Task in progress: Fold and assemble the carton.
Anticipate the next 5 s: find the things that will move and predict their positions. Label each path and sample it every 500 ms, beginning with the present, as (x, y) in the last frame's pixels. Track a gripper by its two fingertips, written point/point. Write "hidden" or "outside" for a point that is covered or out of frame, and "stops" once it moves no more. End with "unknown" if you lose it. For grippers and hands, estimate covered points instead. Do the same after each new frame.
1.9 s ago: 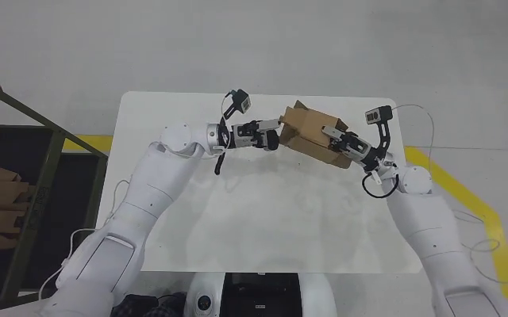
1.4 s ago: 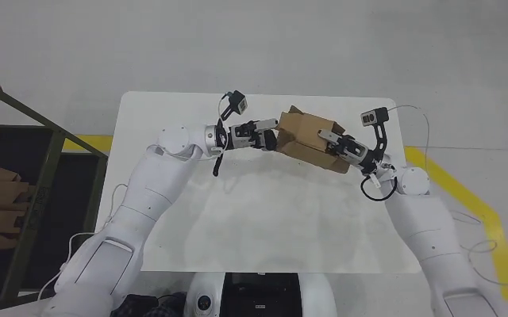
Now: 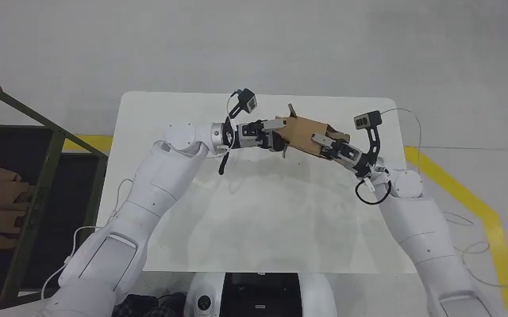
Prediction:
brown cardboard carton: (308, 136) (306, 141) (306, 143) (305, 143) (306, 143) (308, 141) (315, 135) (321, 129) (317, 133) (306, 143) (307, 146)
robot's right gripper: (312, 135)/(312, 136) (313, 139)/(312, 139) (311, 140)/(311, 140) (310, 141)/(310, 141) (314, 138)/(313, 138) (313, 137)/(313, 137) (327, 128)/(327, 129) (333, 121)/(333, 121) (317, 134)/(317, 134) (309, 141)/(309, 142) (312, 142)/(312, 142)

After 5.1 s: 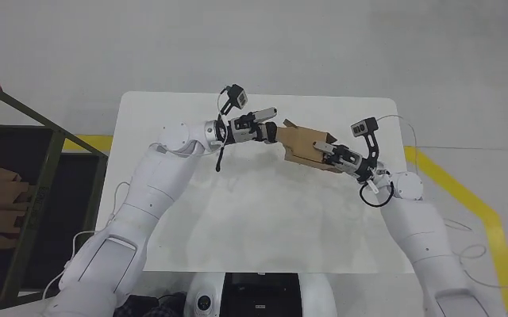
brown cardboard carton: (307, 146) (295, 166) (302, 154) (305, 153) (308, 151) (311, 148) (312, 148) (314, 147) (315, 147) (312, 149) (312, 151)
robot's left gripper: (279, 132)/(275, 110) (277, 122)/(273, 99) (286, 134)/(285, 112) (289, 135)/(290, 113) (278, 128)/(291, 118) (271, 136)/(293, 133) (271, 139)/(292, 133) (273, 140)/(292, 132) (276, 144)/(296, 137) (280, 147)/(300, 140) (283, 147)/(304, 142)
robot's right gripper: (313, 143)/(313, 143) (299, 162)/(299, 162) (307, 150)/(306, 150) (309, 148)/(309, 148) (312, 147)/(312, 147) (316, 144)/(316, 144) (318, 142)/(318, 142) (320, 141)/(320, 141) (321, 141)/(321, 141) (316, 143)/(316, 143) (316, 144)/(316, 144)

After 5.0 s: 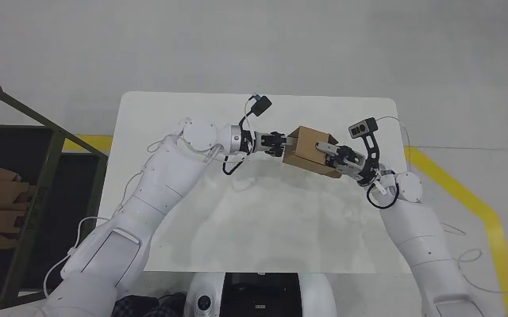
brown cardboard carton: (312, 151) (314, 151) (314, 151) (315, 151) (317, 148) (322, 143) (326, 140) (327, 138) (323, 141) (316, 146) (311, 150)
robot's left gripper: (283, 147)/(304, 142) (277, 142)/(296, 135) (278, 147)/(300, 144) (280, 149)/(303, 146) (269, 132)/(287, 125) (261, 106)/(278, 124) (256, 97)/(278, 121) (255, 98)/(279, 123) (264, 109)/(276, 154) (275, 117)/(279, 167) (288, 122)/(292, 173)
robot's right gripper: (316, 144)/(316, 144) (319, 144)/(319, 144) (319, 144)/(319, 145) (318, 145)/(318, 145) (321, 143)/(320, 143) (327, 134)/(326, 134) (333, 127)/(333, 127) (329, 128)/(329, 128) (329, 127)/(329, 127) (321, 134)/(320, 135) (311, 144)/(311, 144)

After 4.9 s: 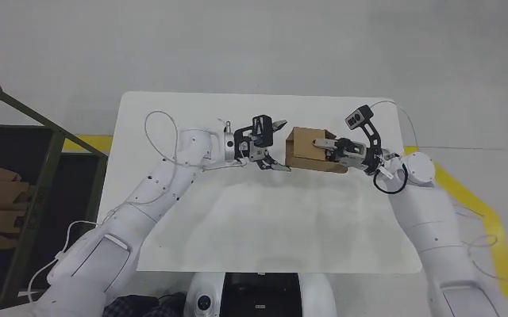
robot's left gripper: (286, 122)/(290, 172) (291, 127)/(294, 177) (292, 133)/(294, 183) (294, 136)/(296, 180) (295, 139)/(298, 177) (296, 141)/(298, 175) (295, 140)/(298, 173) (295, 140)/(298, 173) (299, 143)/(300, 176) (301, 144)/(303, 178) (303, 145)/(304, 179)
robot's right gripper: (313, 142)/(313, 142) (311, 145)/(310, 145) (309, 147)/(309, 147) (309, 147)/(309, 147) (310, 146)/(309, 146) (309, 146)/(309, 146) (329, 133)/(316, 143) (327, 141)/(327, 141) (309, 149)/(309, 149) (301, 153)/(300, 153) (298, 152)/(298, 152)

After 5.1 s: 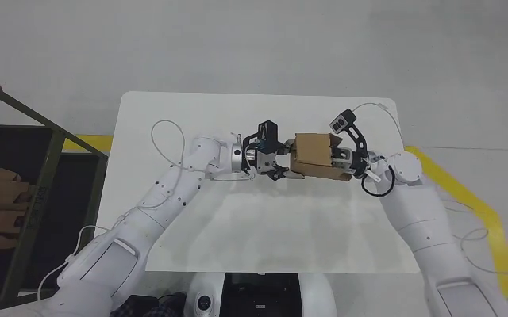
robot's left gripper: (303, 145)/(304, 179) (303, 147)/(304, 179) (303, 148)/(304, 179) (304, 149)/(305, 181) (299, 137)/(300, 187) (290, 123)/(294, 177) (277, 108)/(288, 160) (283, 106)/(296, 155) (287, 108)/(298, 157) (285, 108)/(297, 157) (284, 119)/(292, 169)
robot's right gripper: (299, 151)/(299, 151) (300, 150)/(300, 150) (297, 151)/(296, 151) (301, 150)/(301, 150) (305, 148)/(304, 148) (309, 143)/(308, 143) (310, 144)/(309, 144) (304, 149)/(304, 149) (300, 151)/(300, 151) (300, 149)/(300, 150) (310, 140)/(310, 140)

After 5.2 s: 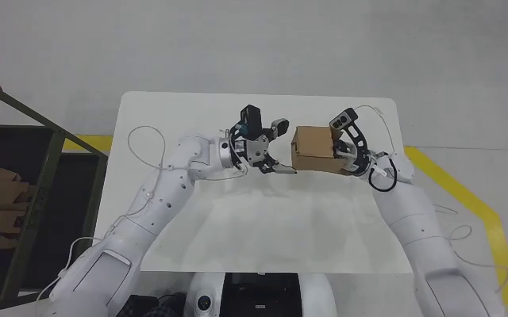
brown cardboard carton: (318, 150) (314, 155) (315, 155) (312, 151) (309, 147) (305, 146) (304, 146) (305, 149) (307, 152) stops
robot's left gripper: (289, 123)/(296, 173) (297, 126)/(304, 176) (302, 132)/(307, 169) (301, 133)/(306, 165) (296, 131)/(301, 161) (289, 129)/(295, 156) (286, 127)/(294, 156) (289, 131)/(295, 160) (292, 135)/(297, 161) stops
robot's right gripper: (306, 143)/(306, 143) (298, 149)/(298, 149) (295, 151)/(295, 151) (295, 149)/(295, 149) (308, 138)/(308, 138) (343, 126)/(343, 127) (326, 160)/(326, 160) (316, 153)/(316, 153) (332, 139)/(332, 139) (326, 129)/(326, 129) (314, 145)/(314, 145)

